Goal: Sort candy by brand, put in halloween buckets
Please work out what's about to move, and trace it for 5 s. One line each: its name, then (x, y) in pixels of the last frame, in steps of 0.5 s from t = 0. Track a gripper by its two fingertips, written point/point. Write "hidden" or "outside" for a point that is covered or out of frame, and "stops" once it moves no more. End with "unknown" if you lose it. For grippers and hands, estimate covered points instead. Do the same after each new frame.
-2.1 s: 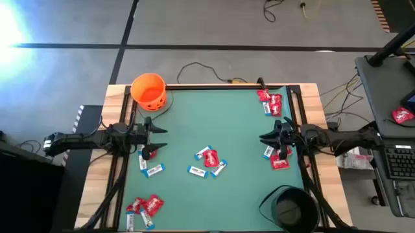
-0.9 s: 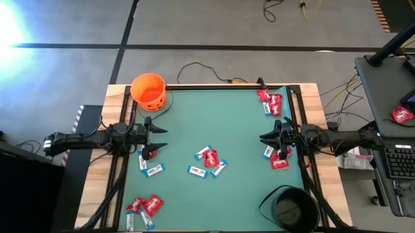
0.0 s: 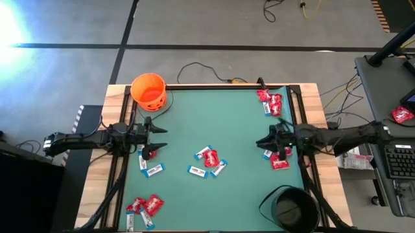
blue and white candy bar: (268, 151) (268, 151) (268, 151) (267, 151) (264, 151) (261, 150) (259, 149) (260, 148) hidden (255, 208) (286, 204)
robot's right gripper: (255, 147)/(255, 145) (262, 147)/(264, 146) (261, 149)/(265, 150) (264, 149)/(272, 152) (260, 148)/(267, 151) (255, 153)/(263, 154) (256, 153)/(263, 154) (257, 153)/(261, 153) (255, 159)/(259, 159) (255, 188)/(259, 186) (300, 223)/(305, 221)

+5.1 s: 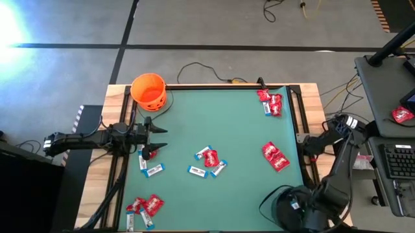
blue and white candy bar: (219, 168) (219, 168) (219, 168) (219, 168) (219, 168) (219, 168) (221, 168) (226, 168) (226, 168) (227, 167) (228, 165)
robot's right gripper: (304, 222)/(309, 220) (294, 219)/(299, 217) (295, 220)/(304, 217) (287, 206)/(300, 205) (226, 180)/(237, 182) (216, 170)/(226, 175) (221, 164)/(229, 168) (230, 161)/(239, 164) (225, 163)/(233, 168) (229, 159)/(235, 162) (233, 157)/(235, 158)

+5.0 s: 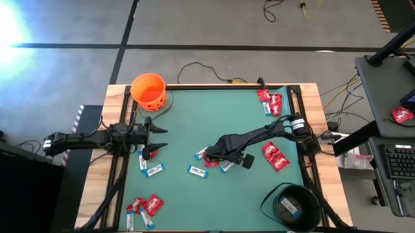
blue and white candy bar: (228, 165) (232, 165) (231, 166) (230, 166) (235, 171) (252, 182) (286, 205) (305, 215) (297, 213) (292, 214) (291, 213)
robot's right gripper: (233, 158)/(235, 159) (236, 157)/(242, 158) (226, 159)/(235, 163) (226, 161)/(234, 164) (230, 162)/(234, 163) (237, 164)/(241, 164) (288, 205)/(294, 205) (298, 211)/(303, 210) (298, 206)/(305, 205) (282, 195)/(297, 195) (214, 189)/(222, 179)

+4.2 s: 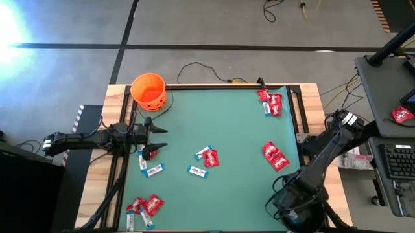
blue and white candy bar: (293, 214) (292, 214) (291, 213) (290, 213) (289, 213) (285, 213) hidden hidden hidden hidden (285, 214)
blue and white candy bar: (197, 172) hidden hidden (197, 172) (200, 173) (207, 176) hidden hidden hidden hidden (296, 210)
robot's right gripper: (299, 208)/(310, 205) (257, 184)/(269, 181) (199, 180)/(204, 170) (193, 174)/(195, 166) (198, 173)/(200, 167) (206, 179)/(208, 174) (224, 179)/(227, 176) (285, 204)/(289, 201) (294, 206)/(298, 203) (294, 208)/(303, 200) (244, 173)/(252, 164)

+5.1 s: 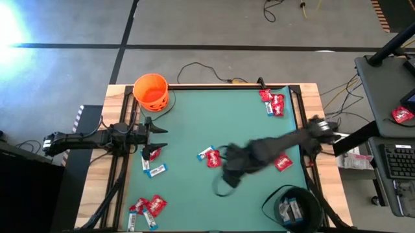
blue and white candy bar: (206, 153) (206, 153) (206, 153) (209, 150) (219, 135) stops
robot's right gripper: (232, 170)/(239, 161) (205, 160)/(206, 149) (207, 158)/(206, 149) (209, 149)/(210, 146) (214, 135)/(215, 133) (216, 140)/(217, 134) (216, 138)/(217, 129) (216, 137)/(216, 127) (214, 141)/(212, 132) (218, 142)/(216, 135) (219, 144)/(218, 140)

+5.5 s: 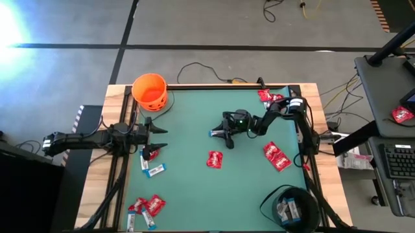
blue and white candy bar: (218, 133) (230, 132) (250, 150) (260, 175) hidden hidden (290, 208) stops
robot's right gripper: (217, 139)/(216, 135) (223, 132)/(223, 128) (245, 148)/(246, 144) (269, 195)/(272, 192) (295, 215)/(298, 211) (286, 205)/(298, 201) (272, 127)/(282, 128) (263, 103)/(269, 104) (265, 109)/(266, 110) (268, 108)/(268, 108) (262, 113)/(262, 113)

